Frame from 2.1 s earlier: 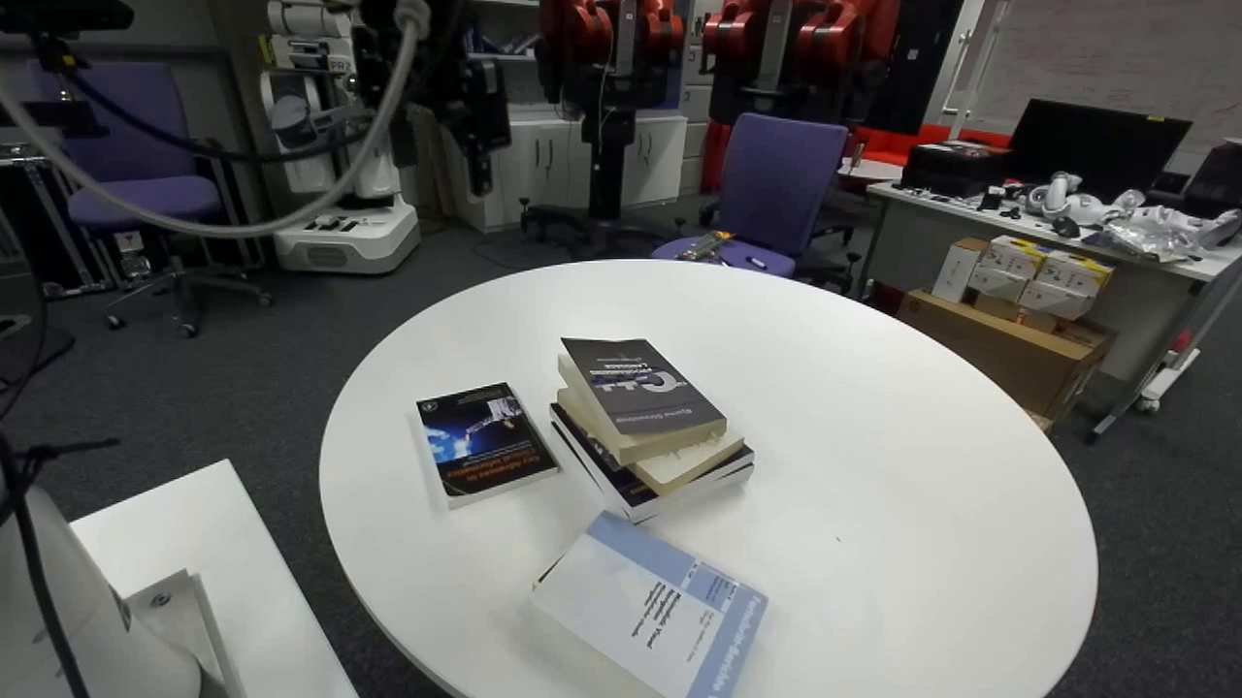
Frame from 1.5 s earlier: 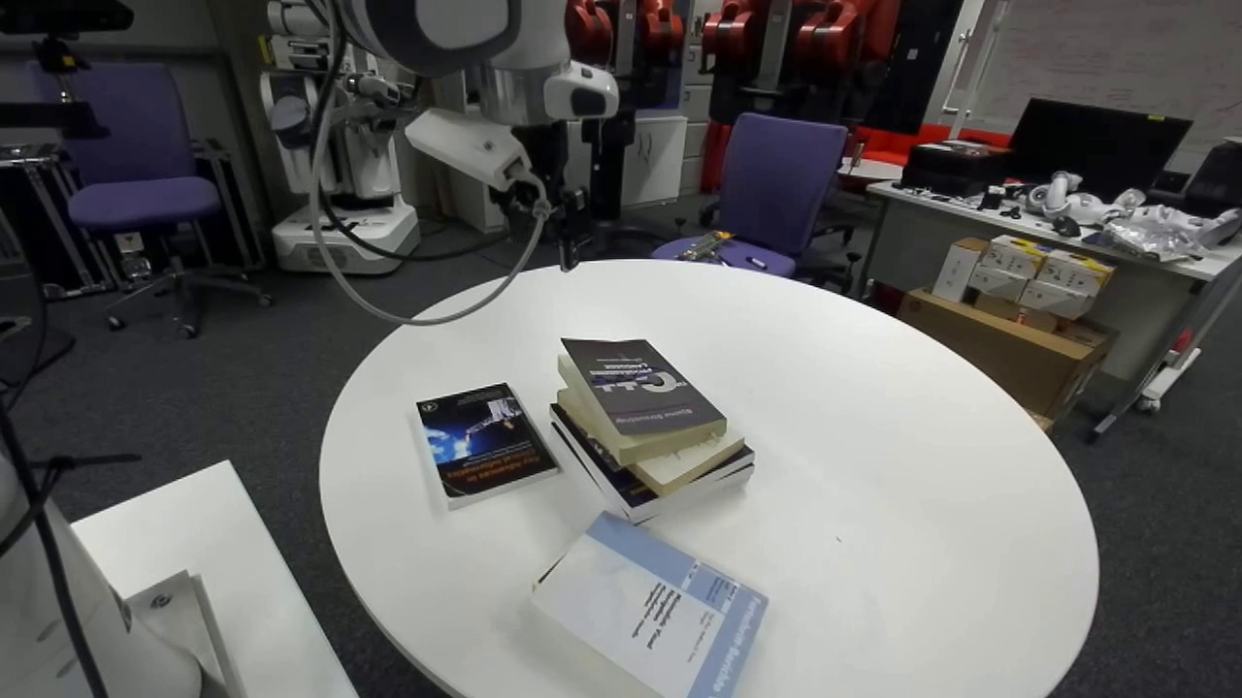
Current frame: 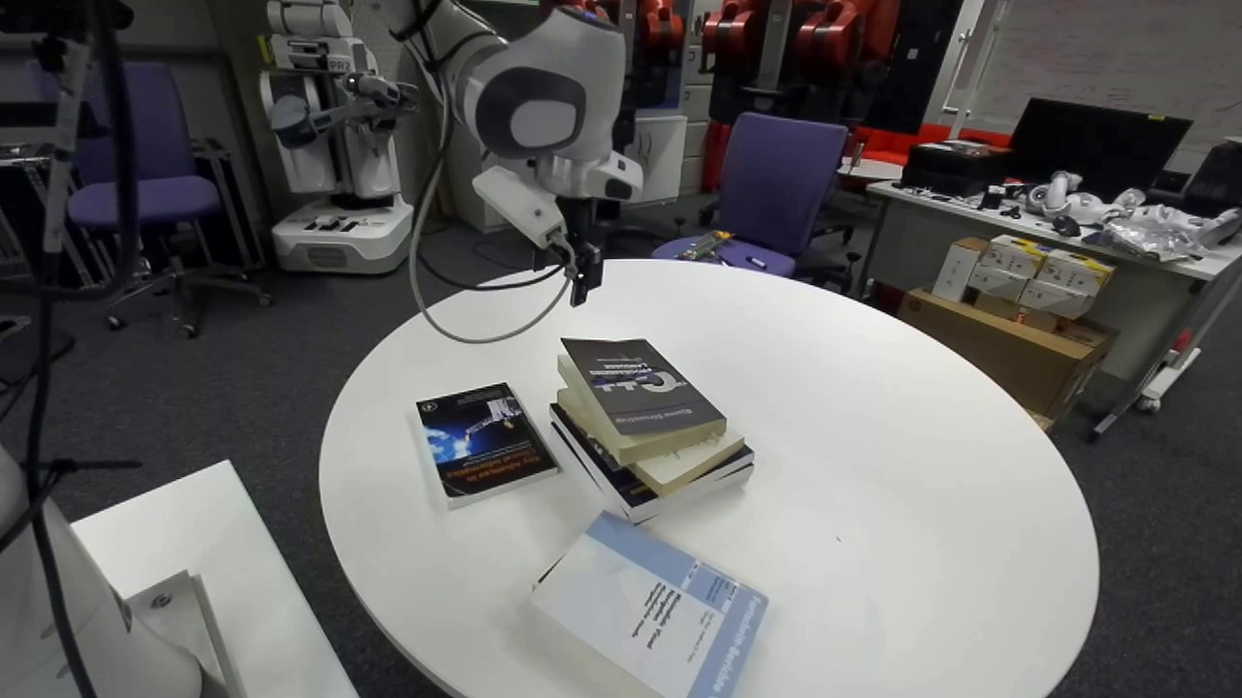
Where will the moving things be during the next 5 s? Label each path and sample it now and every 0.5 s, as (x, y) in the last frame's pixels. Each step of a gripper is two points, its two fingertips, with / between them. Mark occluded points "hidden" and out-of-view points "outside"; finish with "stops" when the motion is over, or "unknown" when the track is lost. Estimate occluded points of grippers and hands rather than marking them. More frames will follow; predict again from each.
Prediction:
thick dark grey C++ book: (642, 396) (643, 397) (644, 398) (648, 403) (660, 415) stops
gripper: (578, 304)/(542, 273) (577, 315)/(549, 283) (574, 340)/(550, 308) (591, 360)/(565, 332) (593, 370)/(569, 342) (601, 357)/(575, 331) (663, 292)/(634, 267) (705, 281)/(675, 255) (762, 348)/(731, 317) (747, 385)/(711, 354) (747, 434)/(710, 401)

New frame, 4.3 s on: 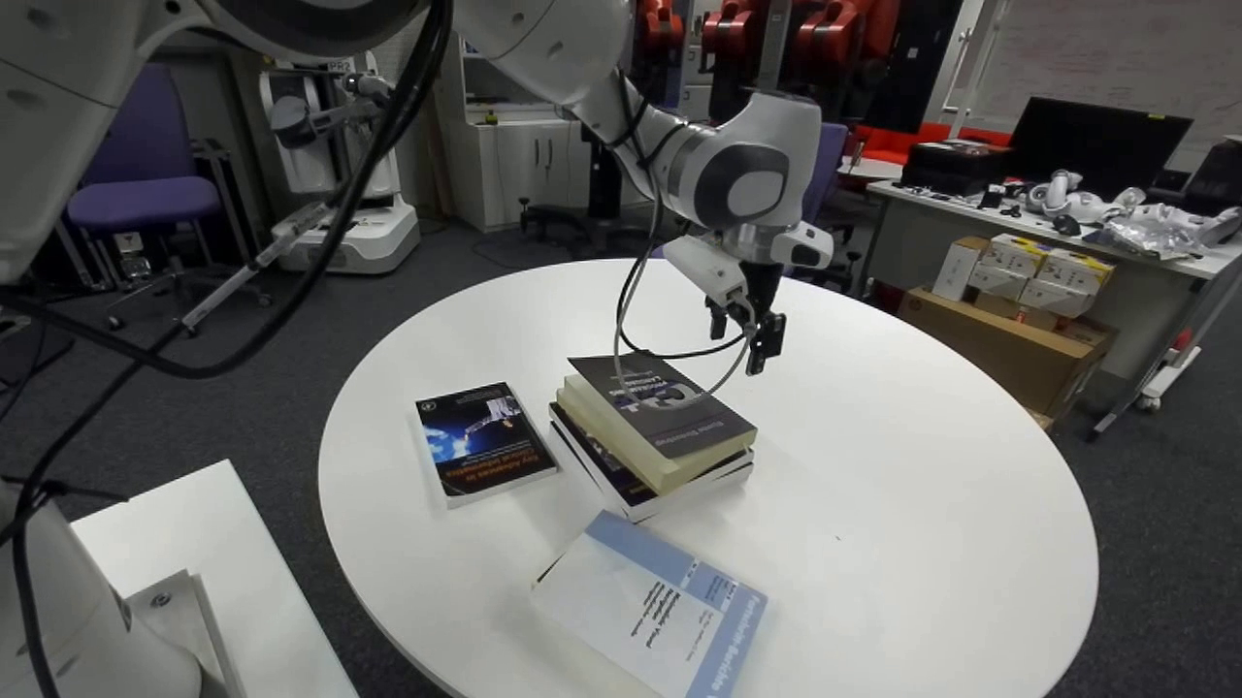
gripper: (755, 374)/(721, 341) (755, 408)/(717, 377) (733, 431)/(699, 395) (742, 382)/(705, 350) (647, 300)/(607, 273) (535, 328)/(498, 314) (535, 333)/(498, 320) (532, 353)/(485, 346) (507, 389)/(452, 390) (484, 406)/(425, 411) (484, 411)/(424, 420)

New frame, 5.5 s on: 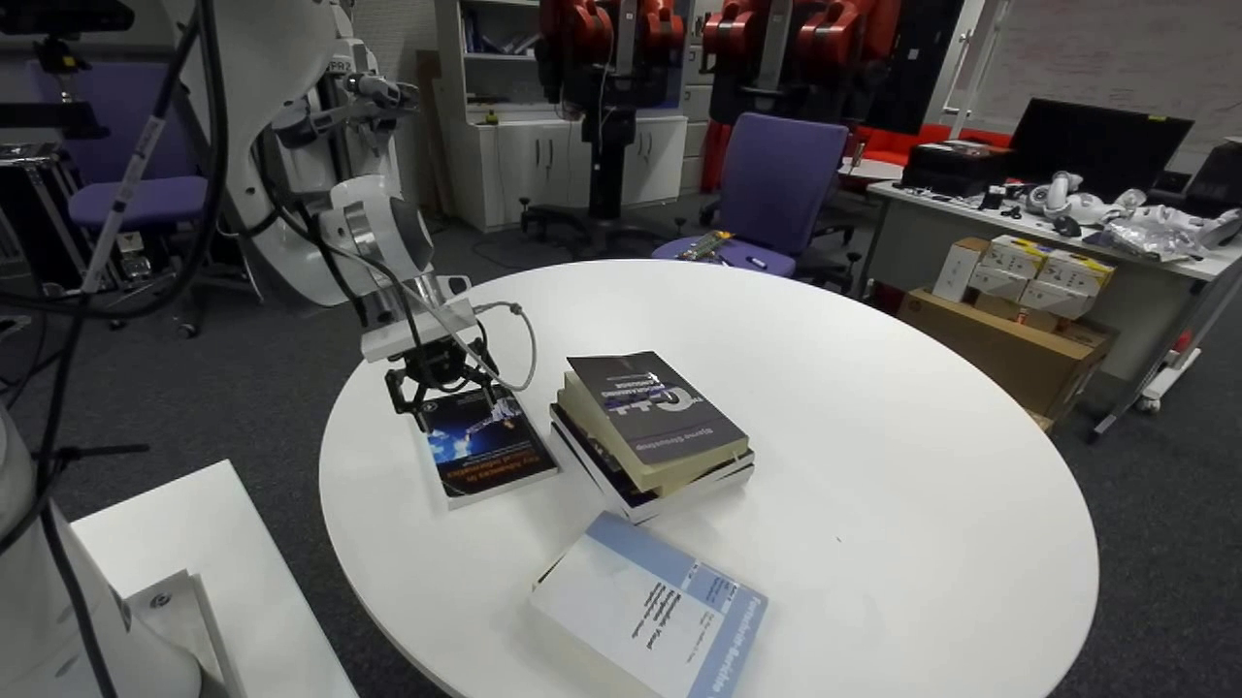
thin black book with blue picture and orange title: (485, 440) (485, 440) (485, 440) (486, 440) (487, 440) (488, 440) (487, 440) (470, 435) (462, 432) stops
gripper: (491, 407)/(435, 429) (465, 437)/(406, 459) (466, 445)/(409, 470) (474, 443)/(420, 470) (478, 446)/(441, 467) (476, 451)/(469, 456) (474, 451)/(474, 451) (456, 441)/(456, 441) (448, 418)/(448, 418) (459, 387)/(459, 387) (462, 383)/(444, 386)

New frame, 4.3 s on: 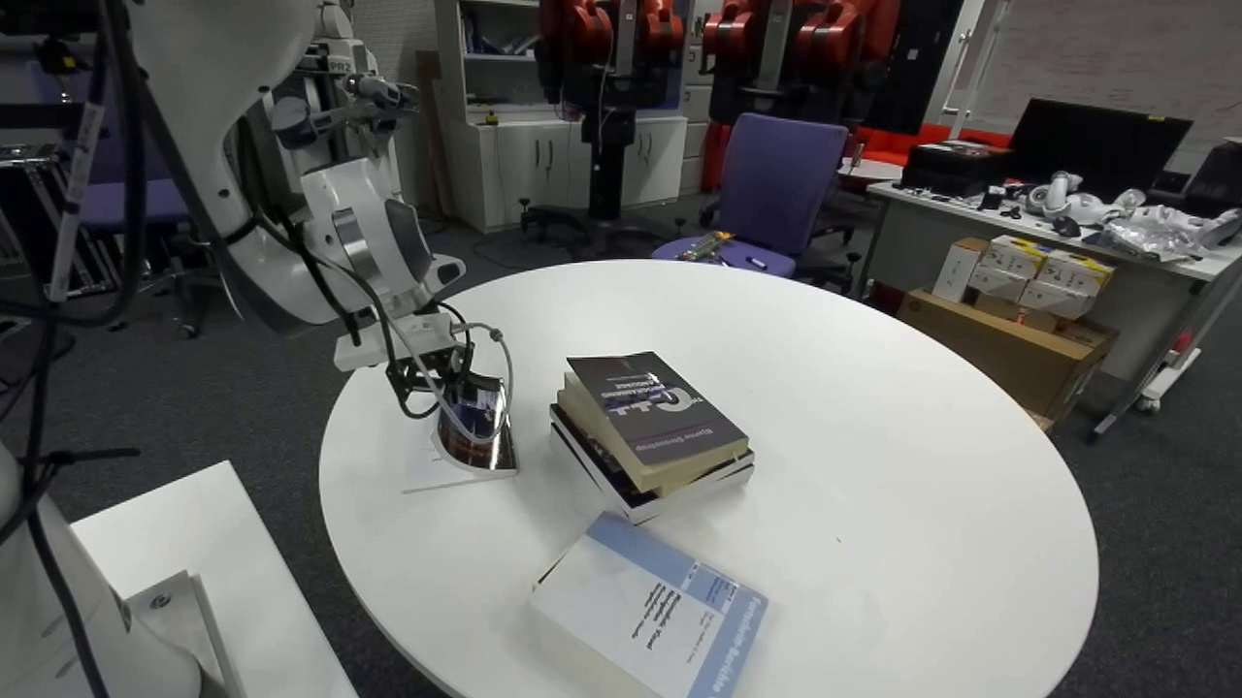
thin black book with blue picture and orange title: (460, 430) (459, 430) (458, 430) (458, 430) (461, 429) (482, 422) (487, 421) (488, 419) (498, 413) (513, 404) (522, 399)
gripper: (454, 402)/(454, 402) (463, 373)/(460, 374) (455, 406)/(419, 411) (436, 435)/(376, 441) (444, 443)/(384, 452) (482, 432)/(448, 448) (480, 425)/(428, 451) (484, 432)/(431, 457) (491, 423)/(458, 442) (477, 419)/(472, 422) (478, 413)/(477, 413)

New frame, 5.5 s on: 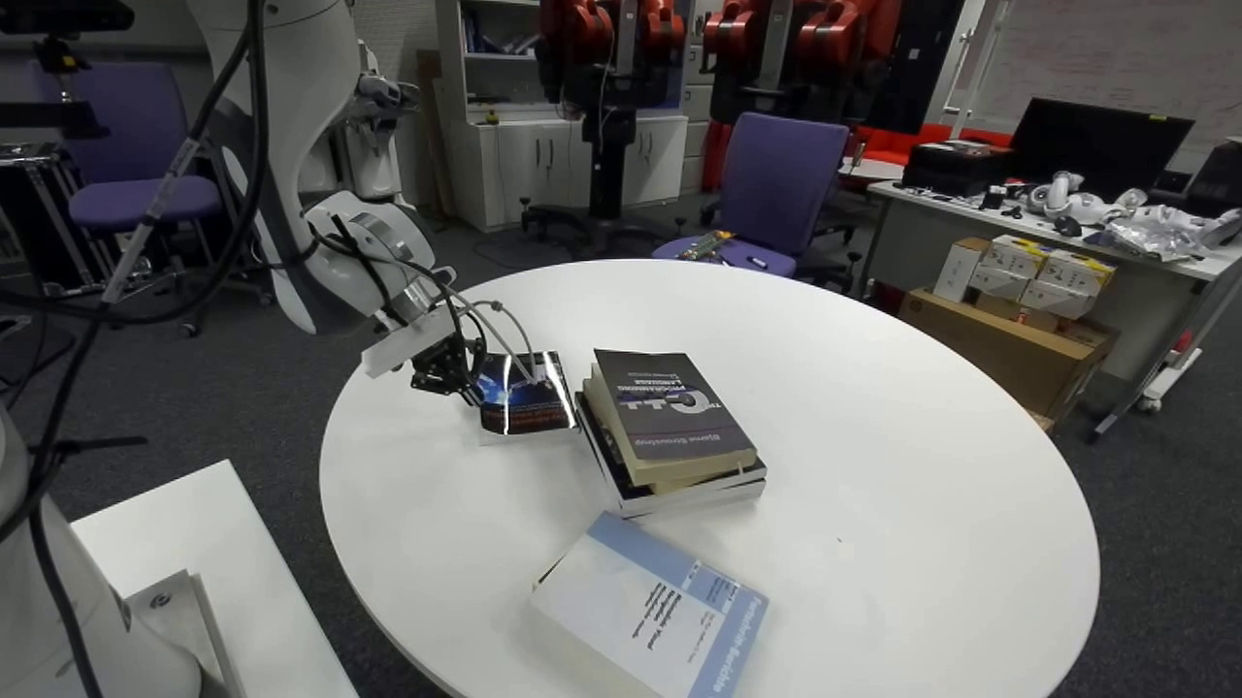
gripper: (480, 402)/(479, 403) (484, 394)/(482, 396) (509, 389)/(479, 405) (529, 379)/(485, 403) (516, 378)/(472, 400) (514, 392)/(470, 413) (521, 396)/(478, 418) (522, 391)/(480, 416) (530, 371)/(494, 404) stops

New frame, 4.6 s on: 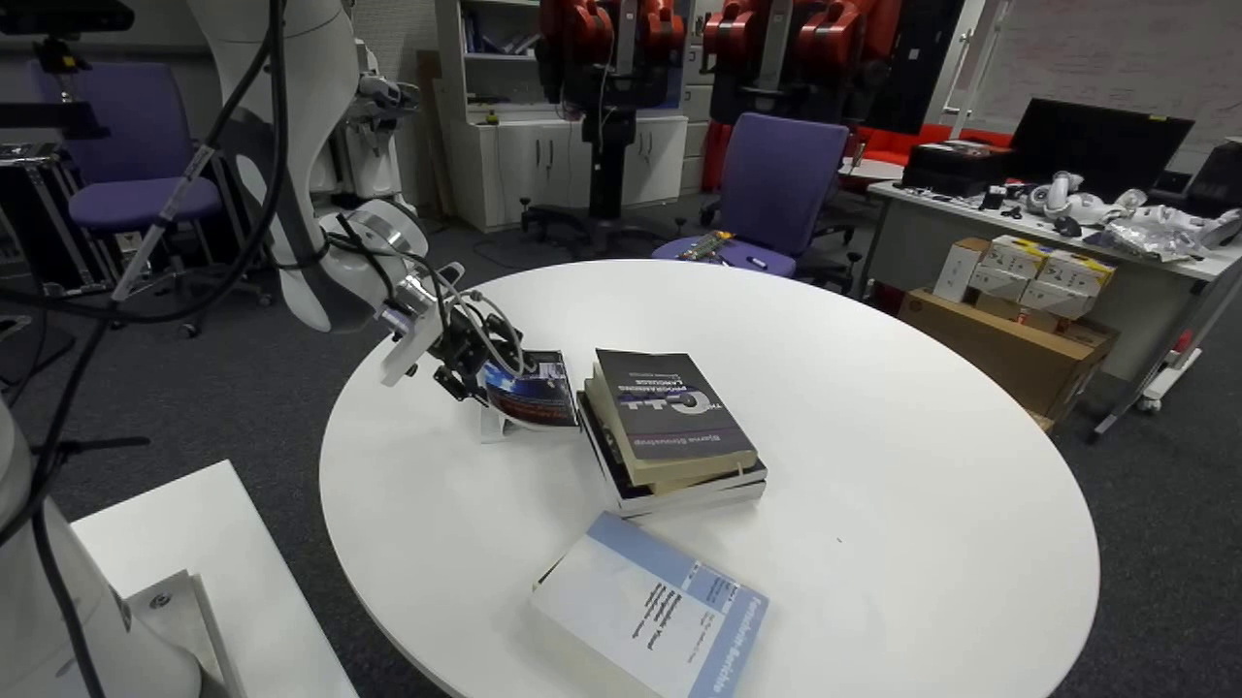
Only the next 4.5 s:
gripper: (533, 369)/(498, 402) (535, 372)/(499, 405) (540, 370)/(505, 403) (542, 362)/(507, 395) (545, 352)/(511, 384) (544, 351)/(510, 383) (541, 371)/(506, 402) (544, 376)/(510, 406) (552, 366)/(520, 393) (550, 372)/(527, 391)

